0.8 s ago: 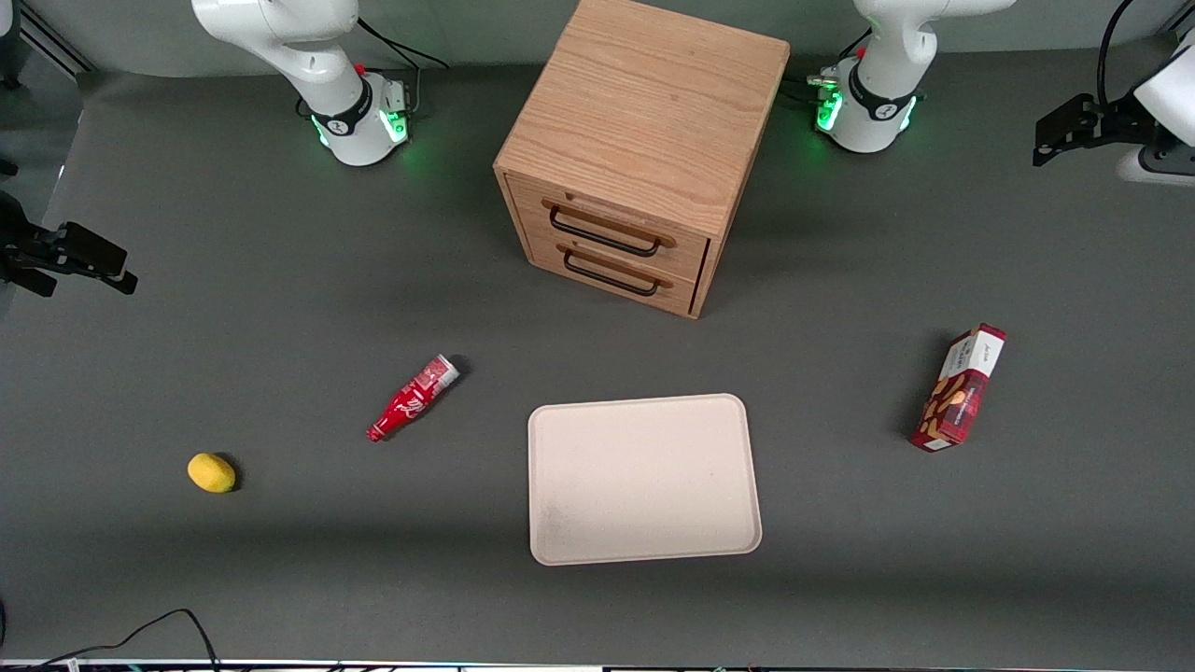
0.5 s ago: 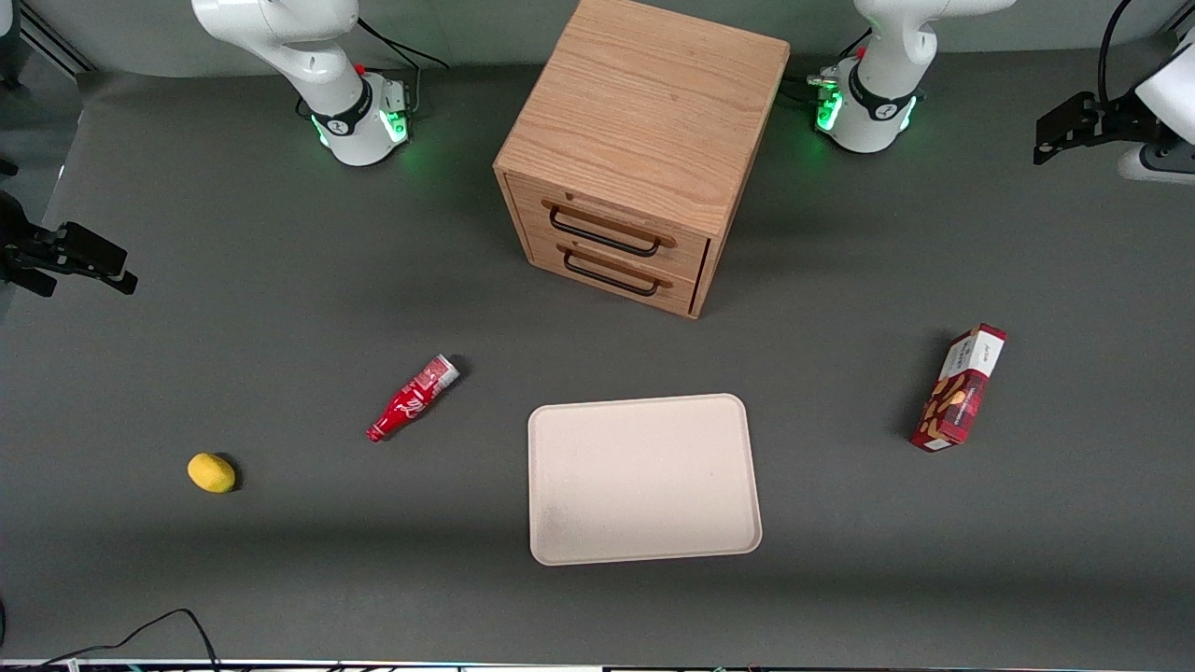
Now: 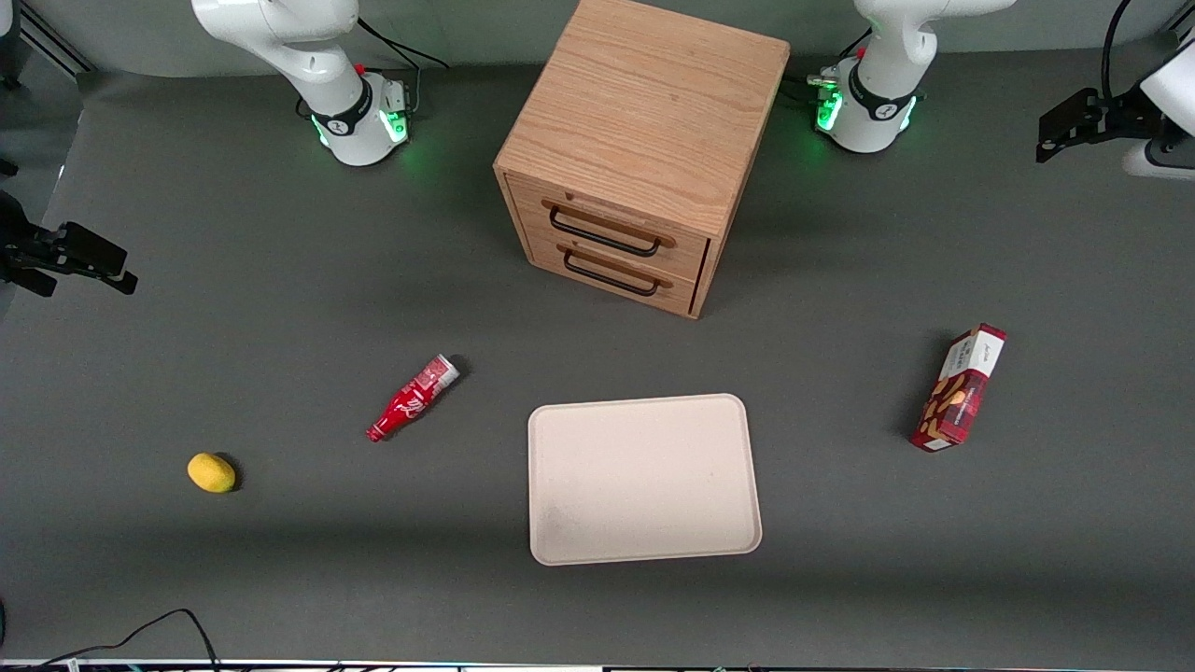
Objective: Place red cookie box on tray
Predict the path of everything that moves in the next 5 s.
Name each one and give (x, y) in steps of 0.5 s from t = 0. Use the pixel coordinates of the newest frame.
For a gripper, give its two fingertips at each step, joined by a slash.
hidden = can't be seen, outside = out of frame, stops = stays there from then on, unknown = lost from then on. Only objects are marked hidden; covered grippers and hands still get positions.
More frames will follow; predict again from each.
red cookie box: (960, 386) (960, 386) (960, 386) (960, 386) (959, 386) (958, 386) (956, 388) (1014, 367) (1035, 321) (930, 322) (820, 390)
gripper: (1040, 157)/(1123, 164) (1073, 185)/(1161, 199) (1063, 273)/(1130, 307) (990, 340)/(1041, 371) (953, 365)/(1000, 393) (943, 380)/(965, 391) (950, 386)/(960, 391) (1002, 366)/(1012, 372) (1052, 314)/(1065, 317) (913, 310)/(927, 310) (771, 407)/(784, 405)

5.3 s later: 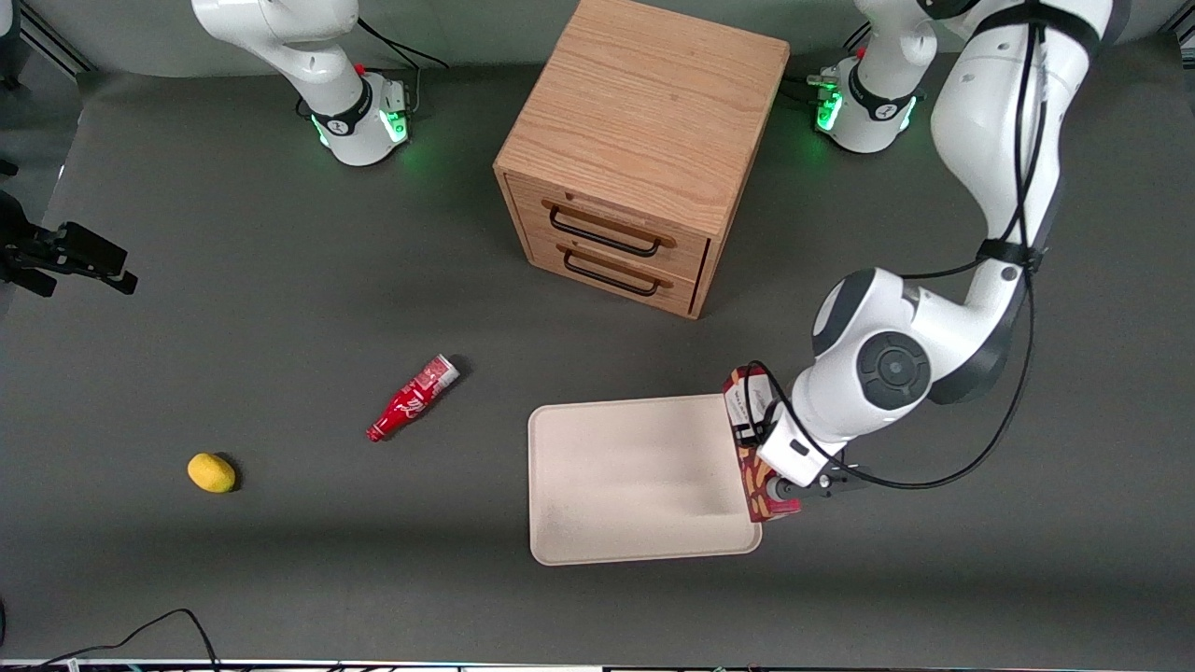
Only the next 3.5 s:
red cookie box: (762, 444) (746, 454) (737, 457) stops
gripper: (751, 442)/(762, 441) (729, 451)/(740, 450) (728, 451)/(743, 450) (714, 456)/(765, 451) (758, 425)/(818, 415) (972, 293)/(1052, 289) (1073, 177)/(1156, 181) (1042, 157)/(1124, 163)

